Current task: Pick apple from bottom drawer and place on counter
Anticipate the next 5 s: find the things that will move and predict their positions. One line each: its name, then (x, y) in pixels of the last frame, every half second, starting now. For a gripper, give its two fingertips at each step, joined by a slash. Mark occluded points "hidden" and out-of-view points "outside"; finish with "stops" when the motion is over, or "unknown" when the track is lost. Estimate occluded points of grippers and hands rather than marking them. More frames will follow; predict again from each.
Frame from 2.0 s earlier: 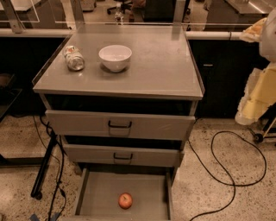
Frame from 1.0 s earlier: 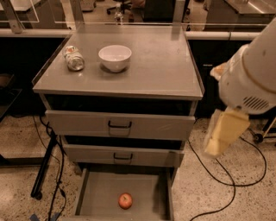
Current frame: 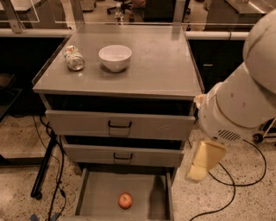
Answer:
robot gripper with yellow fingers: (192, 179)/(195, 100) (175, 200)/(177, 124) (164, 211)/(167, 137) (154, 216)/(160, 145) (147, 218)/(154, 151) (143, 219)/(150, 155) (138, 218)/(146, 161) (137, 216)/(145, 162) (137, 210)/(146, 164) (138, 208)/(149, 164) (139, 206)/(151, 164)

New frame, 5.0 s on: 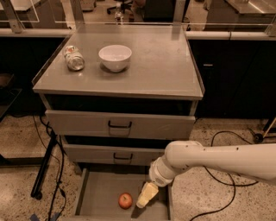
robot gripper with yellow fingers: (139, 206)/(151, 164) (139, 207)/(150, 167) (138, 208)/(150, 170) (138, 209)/(151, 173) (140, 211)/(153, 176) (141, 213)/(154, 179) (140, 215)/(153, 181) (134, 216)/(147, 184) (130, 217)/(144, 185) (127, 217)/(141, 187) (125, 216)/(140, 187)

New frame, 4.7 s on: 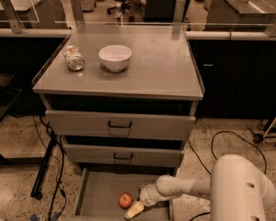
robot gripper with yellow fingers: (126, 217)/(141, 187) (125, 216)/(140, 187) (124, 214)/(139, 186) (122, 213)/(137, 186) (119, 210)/(134, 184) (116, 207)/(131, 182) (117, 206)/(131, 184) (119, 204)/(128, 188) (120, 202)/(126, 190) stops

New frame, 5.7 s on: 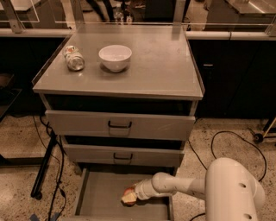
red apple: (130, 196) (133, 197) (136, 198) (138, 198) (138, 196) (139, 194) (142, 188) (145, 182) (148, 177) (152, 168) (157, 161)
robot gripper with yellow fingers: (122, 200)/(129, 189) (125, 201)/(131, 189) (127, 202)/(134, 190) (129, 202)/(136, 189) (129, 201)/(136, 187) (129, 199)/(138, 184) (132, 193)/(141, 178) (135, 187)/(144, 172) (138, 182)/(148, 166) (142, 174)/(152, 158) (146, 166)/(157, 150)

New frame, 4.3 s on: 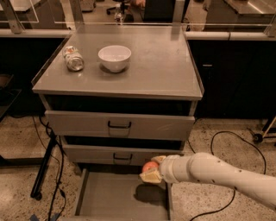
red apple: (151, 171) (155, 163) (160, 156) (164, 148) (167, 141) (171, 132) (177, 120) (182, 107) (181, 80) (181, 75) (179, 64)
robot gripper with yellow fingers: (141, 176)/(151, 160) (144, 168)/(155, 152) (148, 161)/(160, 144) (151, 153)/(164, 136) (154, 146)/(167, 128) (157, 137)/(171, 119) (163, 125)/(178, 107) (168, 112)/(183, 94) (166, 85)/(182, 66) (167, 81)/(183, 61) (166, 70)/(180, 50)

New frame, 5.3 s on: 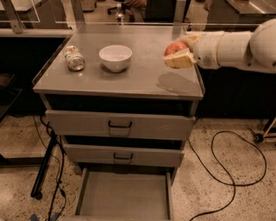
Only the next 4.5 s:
red apple: (177, 54) (173, 58) (170, 64) (166, 69) (163, 71) (162, 72) stops
robot gripper with yellow fingers: (165, 61)/(177, 41) (162, 64)/(172, 46) (159, 70)/(168, 52) (155, 76)/(163, 57) (153, 77)/(160, 59) (152, 78)/(159, 60) stops

